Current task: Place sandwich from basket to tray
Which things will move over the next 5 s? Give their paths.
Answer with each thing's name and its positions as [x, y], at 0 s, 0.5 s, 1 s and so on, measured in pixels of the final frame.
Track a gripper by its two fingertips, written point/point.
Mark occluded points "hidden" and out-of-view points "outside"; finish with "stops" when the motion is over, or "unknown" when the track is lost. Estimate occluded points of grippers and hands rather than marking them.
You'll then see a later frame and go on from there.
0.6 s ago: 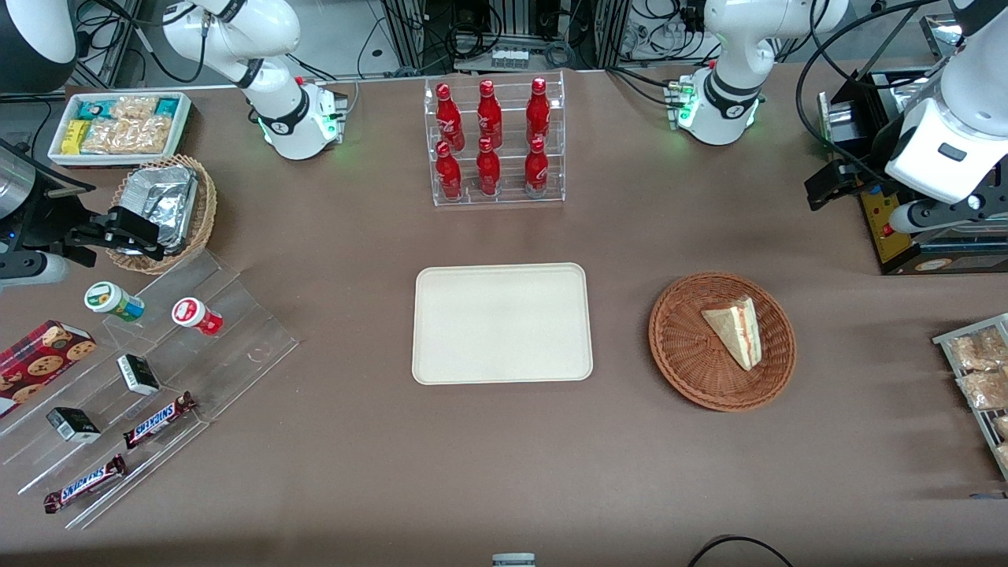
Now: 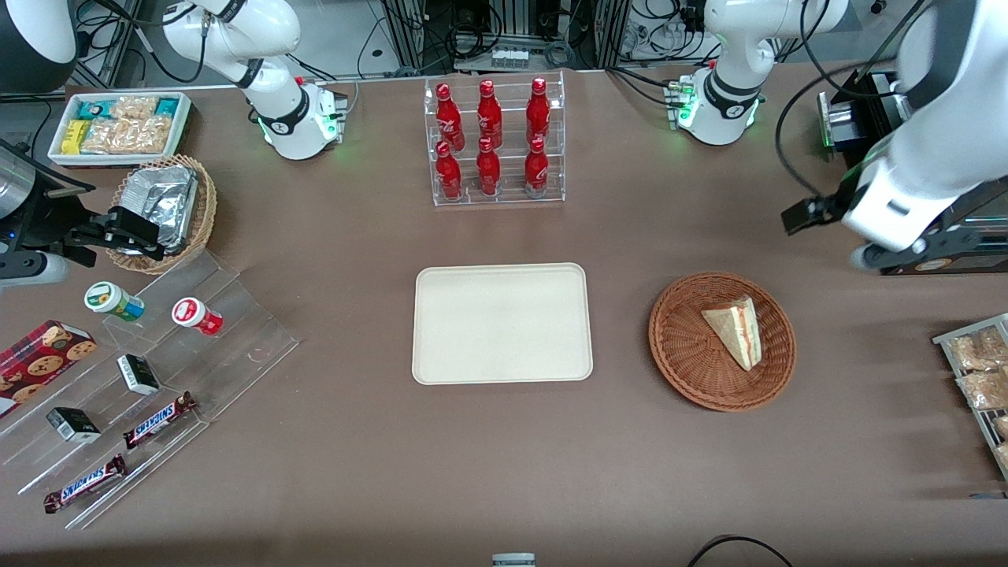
triangular sandwich: [736, 331] [736, 331] [736, 331] [736, 331] [736, 331] [736, 331] [744, 325] [744, 316] [697, 309] [631, 310] [579, 321]
gripper: [791, 227]/[852, 214] [754, 266]/[803, 251] [734, 288]/[774, 266] [728, 308]/[767, 287] [725, 318]/[762, 298] [723, 320]/[753, 304] [738, 307]/[744, 304] [757, 292]/[762, 290] [694, 272]/[700, 271] [627, 272]/[633, 272] [578, 293]/[583, 293]

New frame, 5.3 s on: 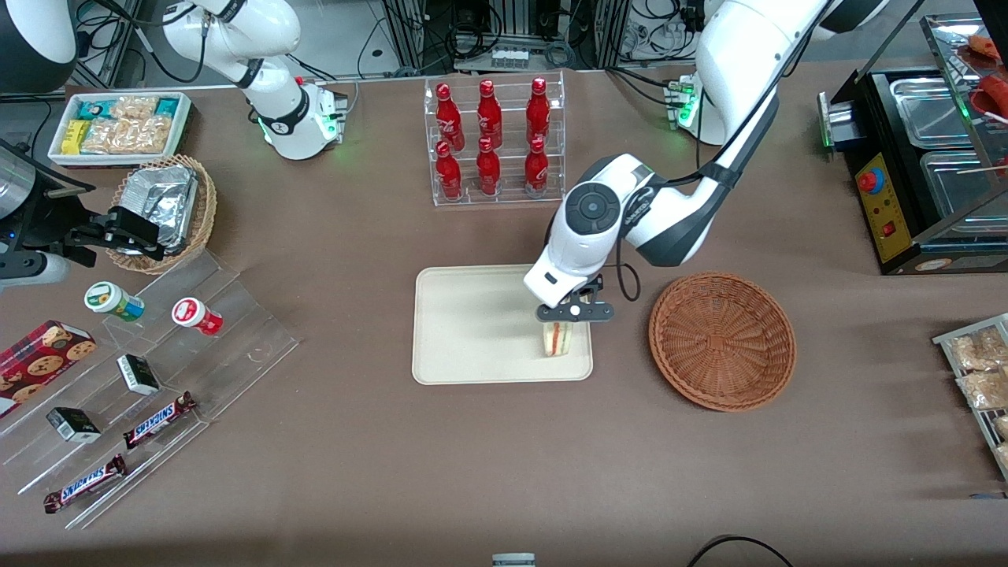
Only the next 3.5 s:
triangular sandwich: [556, 328] [549, 330] [542, 332] stops
gripper: [559, 298]/[564, 298] [547, 307]/[552, 307] [543, 309]/[548, 309] [534, 309]/[546, 309] [521, 310]/[561, 309] [529, 307]/[574, 301] [551, 296]/[600, 283] [604, 278]/[657, 258]

